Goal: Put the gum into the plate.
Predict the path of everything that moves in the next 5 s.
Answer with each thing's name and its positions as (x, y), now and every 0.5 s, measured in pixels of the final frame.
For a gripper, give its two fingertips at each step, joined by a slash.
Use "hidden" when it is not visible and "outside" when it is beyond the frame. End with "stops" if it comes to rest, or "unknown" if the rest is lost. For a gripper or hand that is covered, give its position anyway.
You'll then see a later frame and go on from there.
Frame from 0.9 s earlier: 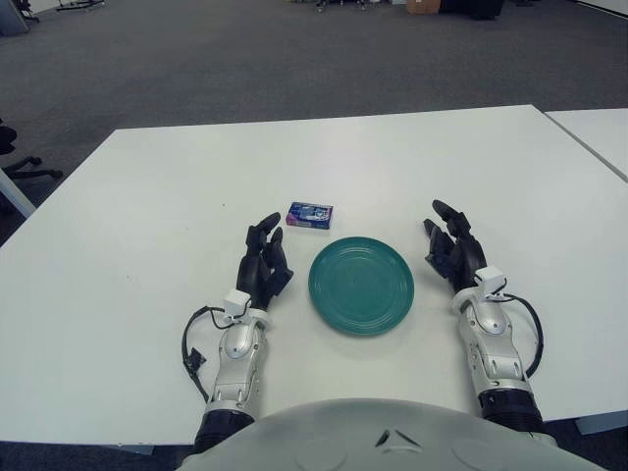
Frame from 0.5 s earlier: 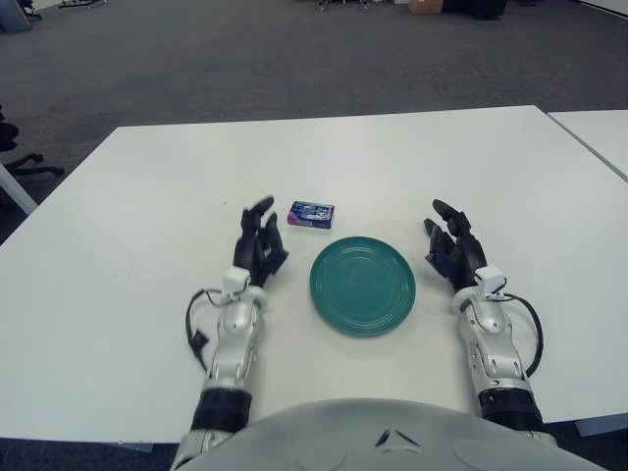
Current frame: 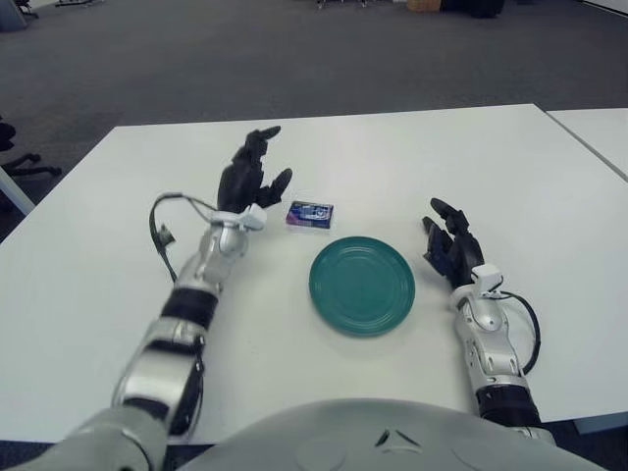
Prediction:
blue and pink gum pack: (310, 215) (310, 215) (309, 214) (311, 215) (312, 216) (311, 216) (307, 212) (298, 209) (287, 207) (290, 192) (310, 162)
left gripper: (289, 170)/(280, 128) (312, 186)/(315, 148) (322, 210)/(327, 178) (318, 227)/(322, 200) (321, 232)/(323, 205) (323, 233)/(324, 204) (319, 229)/(320, 202) (308, 224)/(311, 199) (294, 220)/(300, 196) (295, 207)/(304, 182) (303, 181)/(326, 151)
right gripper: (425, 256)/(432, 199) (425, 257)/(433, 199) (423, 257)/(432, 200) (425, 258)/(433, 201) (425, 258)/(432, 202) (425, 258)/(432, 202) (425, 257)/(432, 202) (428, 255)/(436, 201) (434, 254)/(443, 200) stops

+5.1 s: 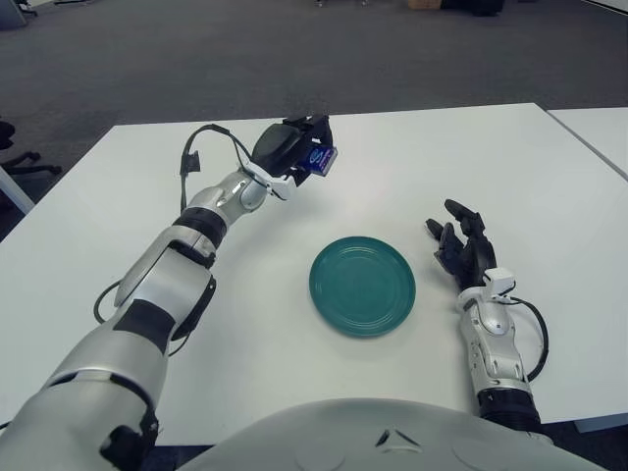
blue and pink gum pack: (314, 156) (335, 202) (349, 232) (357, 248) (364, 259) (371, 271) (373, 282) stops
left gripper: (305, 176)/(331, 145) (323, 217)/(354, 194) (333, 241)/(370, 231) (340, 254)/(380, 244) (347, 264)/(390, 251) (353, 274)/(399, 258) (363, 284)/(411, 229) (362, 265)/(400, 191) (344, 244)/(363, 171) (310, 239)/(313, 177) (276, 234)/(262, 183)

